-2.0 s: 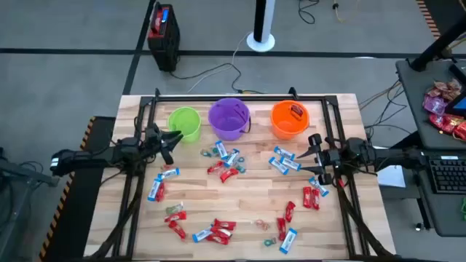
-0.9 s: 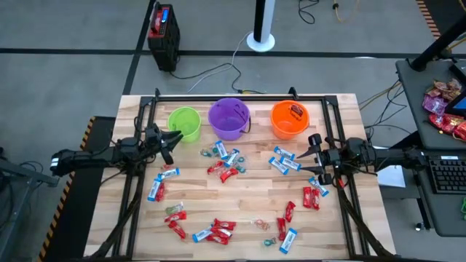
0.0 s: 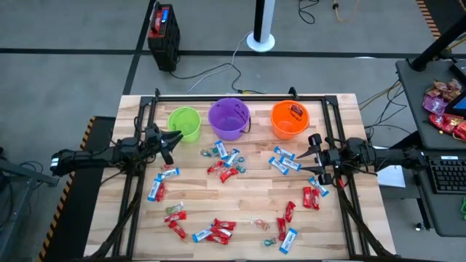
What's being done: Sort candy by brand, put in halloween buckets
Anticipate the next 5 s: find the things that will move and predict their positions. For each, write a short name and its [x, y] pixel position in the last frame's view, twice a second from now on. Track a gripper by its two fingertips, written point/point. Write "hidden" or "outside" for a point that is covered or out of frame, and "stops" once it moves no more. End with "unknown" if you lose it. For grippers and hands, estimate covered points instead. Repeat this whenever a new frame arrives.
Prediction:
blue and white candy bar: [169, 173] [169, 173] [169, 173] [169, 173] [169, 173] [169, 173] [169, 173] [169, 173] [168, 174] [171, 176] [182, 157]
robot's left gripper: [182, 133]/[183, 136] [182, 133]/[183, 136] [182, 132]/[183, 135] [182, 143]/[181, 145] [177, 167]/[179, 170] [170, 168]/[172, 171] [168, 173]/[169, 177] [168, 170]/[171, 177] [174, 172]/[175, 177] [178, 179]/[178, 179] [187, 170]/[187, 170]
robot's right gripper: [296, 170]/[293, 161] [296, 170]/[293, 161] [296, 131]/[297, 129] [299, 123]/[304, 121] [307, 105]/[313, 102] [293, 99]/[300, 95] [287, 97]/[294, 92] [286, 95]/[293, 90] [283, 98]/[290, 92] stops

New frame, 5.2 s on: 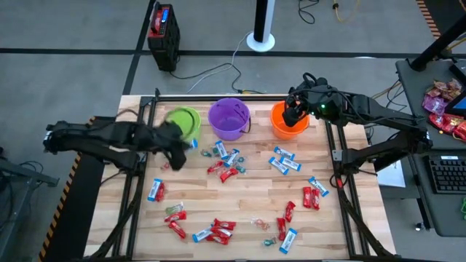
blue and white candy bar: [188, 144] [181, 110] hidden hidden [186, 125] stops
red candy bar: [229, 175] [229, 175] [229, 175] [229, 175] [229, 175] [229, 175] [228, 175] [228, 175] [246, 158] [275, 131] [292, 117]
robot's left gripper: [190, 144]/[190, 144] [183, 115]/[183, 115] [182, 115]/[184, 116] [188, 129]/[190, 132] [183, 150]/[184, 154] [181, 146]/[182, 150] [176, 138]/[177, 142] [176, 138]/[177, 142] [176, 138]/[176, 142] [179, 136]/[180, 138] [184, 136]/[184, 137]
robot's right gripper: [283, 98]/[290, 92] [283, 98]/[290, 92] [283, 99]/[290, 92] [283, 98]/[290, 92] [243, 140]/[245, 132] [232, 173]/[233, 165] [231, 175]/[231, 167] [232, 175]/[232, 174] [229, 156]/[229, 156] [283, 114]/[284, 114] [292, 111]/[295, 110]

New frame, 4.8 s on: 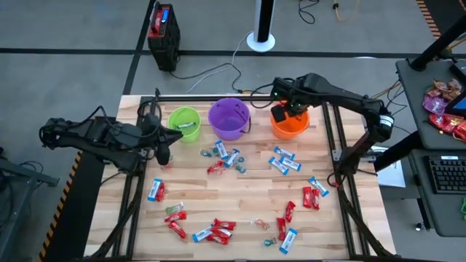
red candy bar: [293, 114] [291, 120] [290, 126] [290, 126] [290, 126] [290, 126] [290, 126] hidden hidden [290, 126] [290, 126]
red candy bar: [215, 167] [215, 167] [215, 167] [215, 167] [215, 167] [217, 168] [214, 161] [216, 149] [218, 142] [240, 132] [293, 115]
robot's left gripper: [182, 133]/[183, 135] [185, 151]/[186, 152] [203, 159]/[205, 163] [212, 169]/[214, 174] [209, 166]/[212, 171] [210, 170]/[210, 171] [209, 166]/[210, 166] [211, 143]/[211, 143] [212, 144]/[213, 144] [206, 139]/[209, 147] [204, 139]/[208, 148]
robot's right gripper: [292, 112]/[293, 112] [290, 111]/[295, 109] [282, 104]/[287, 100] [282, 105]/[287, 101] [279, 109]/[284, 106] [278, 111]/[283, 107] [261, 128]/[263, 122] [223, 145]/[223, 138] [222, 142]/[222, 141] [246, 128]/[246, 128] [290, 115]/[292, 113]

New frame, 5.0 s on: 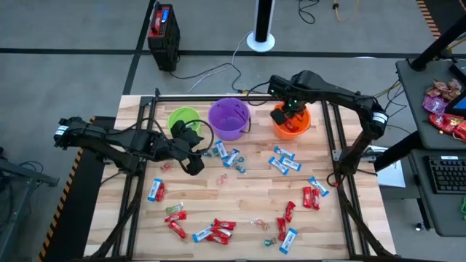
small pink wrapped candy: [222, 179] [222, 179] [222, 179] [222, 179] [219, 169] [214, 119] [216, 100] [220, 103] [224, 107] [225, 112] [226, 117]
robot's left gripper: [204, 139]/[208, 148] [202, 152]/[206, 160] [221, 171]/[223, 177] [219, 178]/[222, 183] [219, 178]/[219, 179] [209, 113]/[209, 113] [219, 96]/[219, 96] [224, 105]/[224, 105] [224, 106]/[224, 107] [228, 103]/[230, 108] [229, 133]/[231, 140]
robot's right gripper: [290, 115]/[292, 113] [284, 116]/[290, 112] [276, 120]/[282, 116] [277, 122]/[283, 117] [278, 118]/[283, 112] [271, 105]/[276, 100] [262, 80]/[267, 75] [264, 74]/[268, 69] [268, 82]/[272, 78] [271, 105]/[273, 102] [289, 163]/[290, 159]

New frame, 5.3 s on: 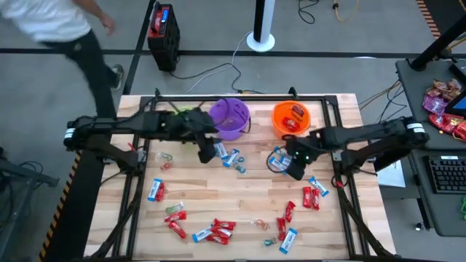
blue and white candy bar: [278, 166] [278, 166] [276, 167] [273, 170] [259, 160] [246, 147] [238, 136] [231, 126] [204, 113] [186, 110] hidden
robot's left gripper: [218, 131]/[220, 138] [196, 121]/[200, 128] [195, 122]/[199, 128] [196, 121]/[199, 128] [202, 123]/[204, 130] [218, 133]/[219, 139] [224, 125]/[226, 133] [227, 123]/[227, 124] [202, 112]/[203, 112] [191, 113]/[192, 113] [185, 119]/[188, 123]
robot's right gripper: [291, 166]/[294, 162] [281, 167]/[283, 164] [278, 174]/[281, 169] [279, 174]/[280, 172] [263, 164]/[263, 164] [237, 135]/[237, 135] [230, 131]/[230, 131] [233, 129]/[233, 126] [244, 106]/[247, 99] [256, 84]/[259, 80] [265, 95]/[268, 92]

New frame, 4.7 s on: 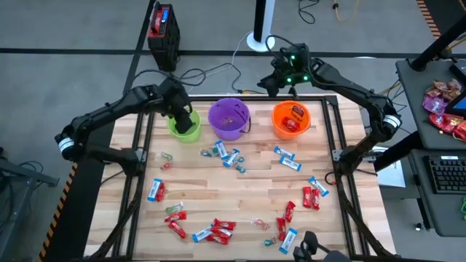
blue and white candy bar: [184, 111] hidden [182, 131] [182, 131] [182, 131] [182, 131] [182, 131] [182, 131] [182, 131] hidden [182, 131]
red candy bar: [307, 197] [307, 197] [307, 197] [307, 197] [307, 197] [300, 192] [287, 159] [291, 112] [294, 117] [291, 121] [287, 125]
robot's left gripper: [188, 116]/[188, 116] [186, 118]/[190, 124] [195, 94]/[200, 101] [197, 82]/[202, 87] [198, 84]/[204, 89] [197, 82]/[203, 88] [204, 96]/[207, 103] [206, 110]/[207, 116] [196, 121]/[197, 128] [184, 156]/[185, 163] [204, 154]/[204, 163]
robot's right gripper: [257, 85]/[260, 82] [272, 106]/[275, 104] [293, 159]/[298, 157] [306, 190]/[313, 187] [303, 194]/[309, 191] [299, 191]/[301, 191] [272, 146]/[273, 145] [266, 88]/[267, 87] [286, 101]/[287, 100] [285, 106]/[291, 102] [281, 105]/[287, 101]

